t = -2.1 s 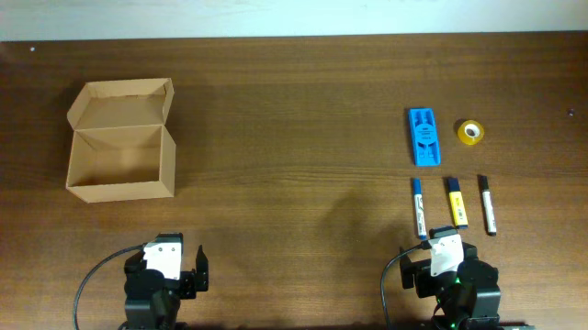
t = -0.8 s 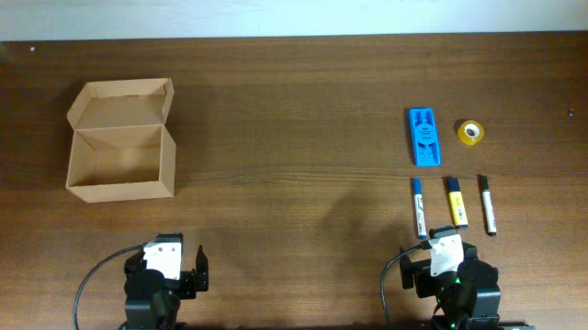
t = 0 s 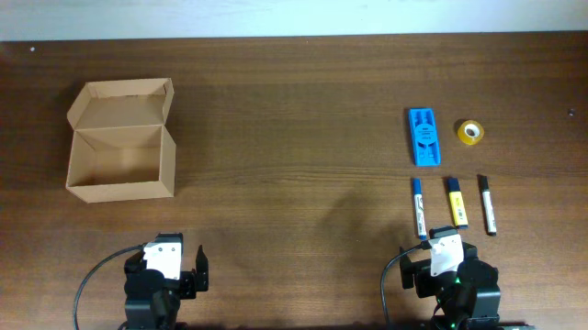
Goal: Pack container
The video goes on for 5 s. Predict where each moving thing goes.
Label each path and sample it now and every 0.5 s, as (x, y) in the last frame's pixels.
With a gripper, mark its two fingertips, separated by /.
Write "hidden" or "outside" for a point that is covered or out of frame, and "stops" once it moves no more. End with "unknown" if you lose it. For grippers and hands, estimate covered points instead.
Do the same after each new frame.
robot's left gripper: (151, 250)/(200, 248) (151, 250)/(200, 249) (147, 235)/(197, 233) (149, 219)/(200, 219) (140, 185)/(193, 185) (129, 137)/(185, 137) (119, 152)/(173, 148) (108, 140)/(163, 135) (135, 172)/(183, 166) (133, 147)/(180, 140) (147, 164)/(177, 160)
robot's right gripper: (402, 249)/(447, 239) (402, 249)/(447, 239) (402, 246)/(448, 236) (407, 221)/(455, 213) (413, 198)/(464, 192) (408, 194)/(457, 186) (397, 177)/(442, 171) (421, 131)/(467, 132) (459, 135)/(506, 146) (528, 155)/(566, 187) (526, 160)/(562, 194)

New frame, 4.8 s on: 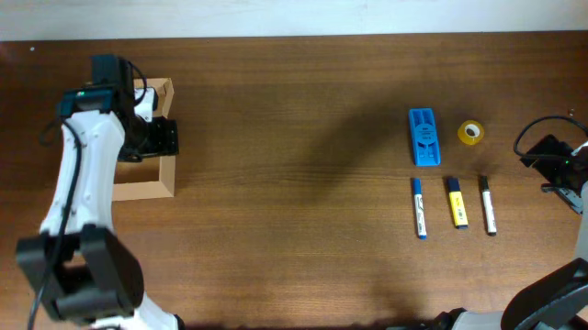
open cardboard box: (121, 140) (121, 140) (120, 140) (164, 87) (244, 99) (300, 123) (303, 132) stops
robot's left gripper: (140, 157)/(176, 151) (159, 171)/(171, 169) (170, 174)/(170, 174) (220, 128)/(220, 128) (311, 128)/(311, 128) (345, 172)/(345, 172) (333, 172)/(351, 172) (312, 123)/(349, 128) (199, 73)/(249, 72) (98, 82)/(148, 67) (85, 85)/(134, 69)
robot's right gripper: (530, 158)/(566, 192) (524, 162)/(560, 196) (522, 161)/(557, 195) (525, 162)/(561, 197) (534, 162)/(572, 197) (534, 163)/(570, 199) (532, 164)/(568, 200) (533, 167)/(561, 195) (469, 134)/(490, 143) (449, 111)/(471, 116) (419, 122)/(454, 123)

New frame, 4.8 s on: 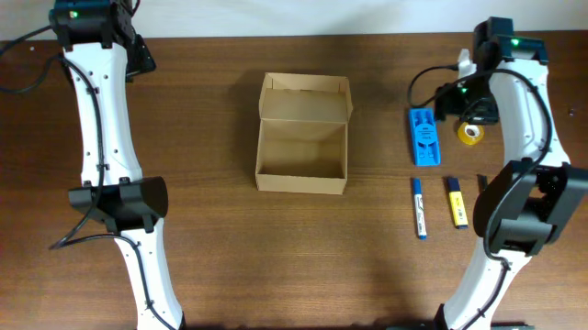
blue rectangular plastic case: (424, 137) (424, 137) (424, 137) (423, 137) (407, 124) (387, 106) (367, 89) (335, 120) (303, 151) (297, 157) (297, 157)
robot's right gripper: (433, 119)/(466, 122) (406, 138)/(445, 137) (403, 144)/(441, 143) (410, 146)/(432, 145) (412, 147)/(430, 147) (420, 116)/(440, 116) (350, 107)/(372, 95) (309, 127)/(331, 96) (316, 133)/(338, 103) (401, 97)/(440, 84) (473, 123)/(514, 133)

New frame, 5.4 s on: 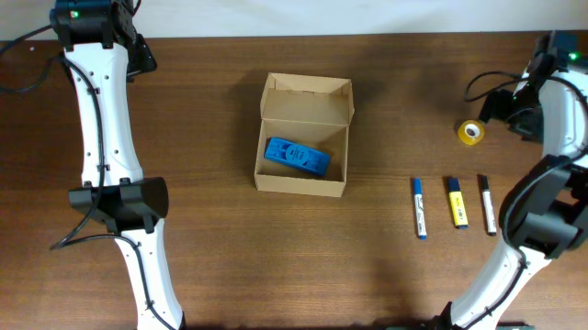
open cardboard box: (304, 135) (304, 135) (304, 135) (304, 135) (304, 135) (304, 135) (304, 135) (304, 135) (304, 135) (297, 137) (284, 142)
blue rectangular plastic case: (297, 157) (297, 157) (297, 157) (297, 157) (297, 157) (297, 157) (297, 157) (297, 157) (297, 157) (290, 160) (279, 164)
yellow tape roll: (470, 132) (470, 132) (471, 134) (471, 138) (474, 143) (461, 112) (433, 84) (363, 107) hidden hidden hidden
robot's right gripper: (483, 122)/(521, 137) (472, 132)/(507, 147) (471, 130)/(505, 145) (473, 139)/(493, 148) (480, 145)/(484, 147) (488, 130)/(492, 131) (418, 76)/(427, 74) (336, 102)/(343, 95) (374, 85)/(385, 81) (373, 124)/(384, 122) (341, 138)/(352, 135)

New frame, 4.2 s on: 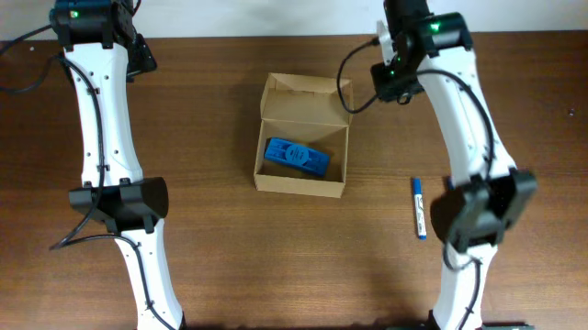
open cardboard box: (304, 135) (292, 139) (279, 144) (266, 148) (266, 148) (266, 148) (268, 148) (276, 145) stops
blue rectangular plastic case: (297, 157) (286, 161) (275, 166) (264, 171) (264, 171) (264, 171) (265, 170) (270, 165) stops
yellow tape roll: hidden hidden hidden (334, 130) (334, 130) (335, 130) (345, 128) (372, 116) (359, 98) (298, 121) (279, 152)
robot's right gripper: (384, 96)/(397, 92) (364, 132)/(375, 130) (328, 139)/(340, 135) (336, 124)/(350, 120) (334, 120)/(348, 116) (335, 129)/(346, 126) (351, 126)/(352, 125) (383, 116)/(383, 116) (378, 84)/(378, 83) (296, 113)/(296, 112) (283, 146)/(283, 146)

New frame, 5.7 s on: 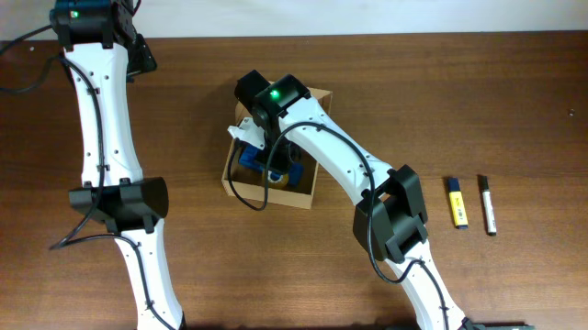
yellow tape roll: (277, 177) (287, 186) stops
white marker with blue cap: hidden hidden (419, 208) (419, 208) (419, 208) (419, 208) (418, 208) (419, 185) (389, 144) (324, 141) (286, 152)
robot's right gripper: (276, 169)/(278, 165) (283, 155)/(292, 140) (423, 95)/(440, 89) (412, 176)/(425, 174) (409, 205)/(422, 204) (410, 205)/(425, 205) (416, 212)/(419, 212) (412, 201)/(412, 201) (399, 129)/(399, 128) (311, 149)/(312, 148) (284, 154)/(284, 154)

